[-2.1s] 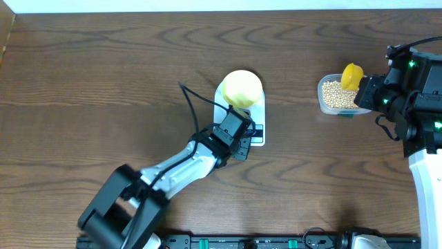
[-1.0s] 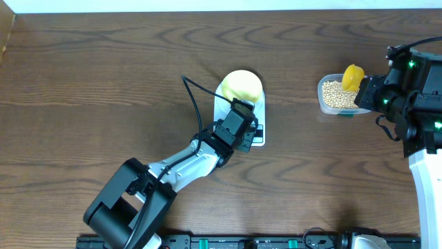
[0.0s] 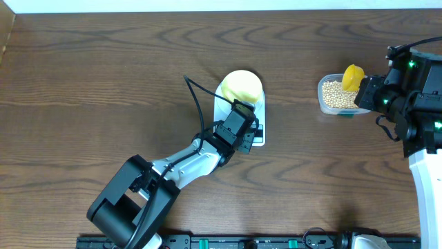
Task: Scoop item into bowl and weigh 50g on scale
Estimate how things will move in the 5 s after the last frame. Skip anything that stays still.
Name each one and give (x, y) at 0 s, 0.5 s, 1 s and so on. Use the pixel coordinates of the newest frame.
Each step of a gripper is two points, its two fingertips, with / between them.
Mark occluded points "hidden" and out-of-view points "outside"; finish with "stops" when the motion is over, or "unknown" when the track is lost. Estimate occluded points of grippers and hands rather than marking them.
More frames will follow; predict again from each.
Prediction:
yellow scoop: (354, 79) (355, 79) (356, 79) (356, 80) (356, 80) (356, 78) (357, 70) (367, 59) (378, 48) (390, 29) (395, 15)
robot's left gripper: (242, 130)/(243, 130) (242, 132)/(243, 132) (243, 132)/(244, 133) (241, 134)/(242, 134) (241, 134)/(242, 134) (235, 133)/(236, 133) (214, 123)/(236, 132) (161, 140)/(199, 151) (160, 141)/(198, 152) (167, 135)/(204, 145) (180, 106)/(220, 113)
robot's right gripper: (363, 82)/(363, 82) (364, 82)/(364, 82) (364, 83)/(364, 83) (364, 83)/(364, 83) (364, 83)/(364, 83) (364, 83)/(364, 83) (364, 72)/(364, 72) (371, 55)/(371, 55) (383, 55)/(383, 55) (393, 40)/(393, 40) (400, 25)/(400, 25)

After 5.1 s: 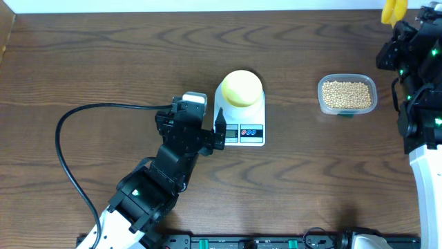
yellow scoop: (395, 12) (387, 3) (383, 2) (379, 1) stops
robot's left gripper: (181, 103)/(221, 111) (208, 116)/(243, 131) (197, 127)/(232, 138) (225, 109)/(257, 119) (242, 123)/(243, 123) (244, 132)/(245, 132) (244, 127)/(245, 128) (244, 132)/(245, 133) stops
robot's right gripper: (398, 24)/(398, 24) (393, 13)/(393, 13) (387, 12)/(387, 12) stops

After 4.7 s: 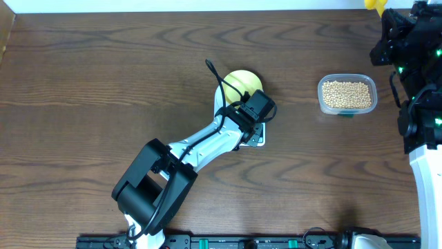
yellow scoop: (377, 1) (376, 3) (376, 4) (376, 4) (376, 4) (376, 4) (376, 4) (376, 4) (383, 4) (396, 5) (422, 5)
robot's left gripper: (243, 131)/(244, 132) (242, 134)/(243, 134) (244, 131)/(245, 131) (243, 131)/(244, 132) (243, 132)/(244, 132) (242, 133)/(243, 133) (241, 134)/(242, 134) (225, 100)/(250, 106) (152, 115)/(192, 115) (151, 119)/(191, 119) (151, 119)/(191, 119)
robot's right gripper: (386, 13)/(386, 13) (385, 15)/(385, 15) (384, 16)/(384, 16) (384, 16)/(384, 16) (384, 16)/(384, 16) (384, 16)/(384, 16) (384, 16)/(384, 16) (384, 16)/(384, 16) (385, 16)/(385, 16) (404, 17)/(404, 17) (428, 18)/(428, 18)

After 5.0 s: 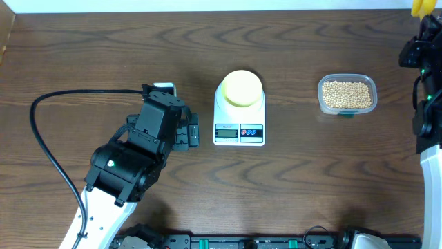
yellow scoop: (423, 6) (431, 2) (435, 1) (432, 0) (421, 0) (410, 0) (406, 0) stops
robot's left gripper: (151, 119)/(191, 119) (151, 119)/(191, 119) (151, 119)/(191, 119) (151, 119)/(191, 119) (154, 118)/(194, 118) (170, 103)/(209, 100) (195, 90)/(200, 89) (227, 111)/(228, 111) (233, 131)/(234, 131) (240, 128)/(241, 128) (243, 126)/(244, 125)
robot's right gripper: (428, 18)/(428, 18) (437, 13)/(437, 13) outside (440, 10)/(440, 10) (424, 5)/(424, 5) (417, 6)/(417, 6) (416, 8)/(416, 8) stops

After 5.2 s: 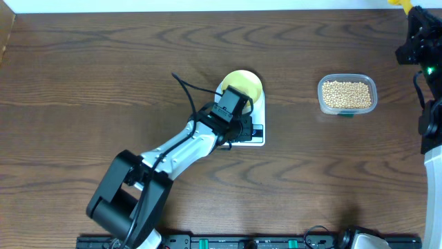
yellow scoop: (403, 1) (403, 1) (403, 1) (403, 1) (403, 1) (409, 1) (425, 1) hidden hidden hidden (420, 8)
robot's left gripper: (246, 129)/(247, 129) (246, 132)/(247, 132) (245, 132)/(246, 132) (244, 131)/(245, 131) (248, 130)/(249, 130) (210, 95)/(224, 93) (162, 121)/(192, 108) stops
robot's right gripper: (414, 10)/(414, 10) (414, 10)/(414, 10) (414, 10)/(414, 10) (414, 10)/(414, 10) (414, 10)/(414, 10) (422, 11)/(422, 11) outside outside outside outside (418, 30)/(418, 30)

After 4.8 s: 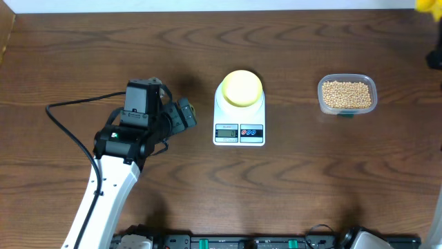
yellow scoop: (430, 3) (406, 16) (382, 30) (380, 25) (379, 22) (377, 22) (376, 23) (374, 26) (363, 43) (359, 62) (361, 78)
robot's left gripper: (162, 121)/(192, 109) (162, 121)/(192, 108) (177, 115)/(208, 111) (186, 128)/(216, 138) (183, 114)/(212, 132) (187, 121)/(215, 137) stops
robot's right gripper: outside (390, 51)/(390, 51) (389, 44)/(389, 44) (392, 32)/(392, 32) (390, 31)/(390, 31) (389, 31)/(389, 31) (389, 32)/(389, 32) (387, 35)/(387, 35) (377, 48)/(377, 48) (367, 72)/(367, 72) (370, 81)/(370, 81)

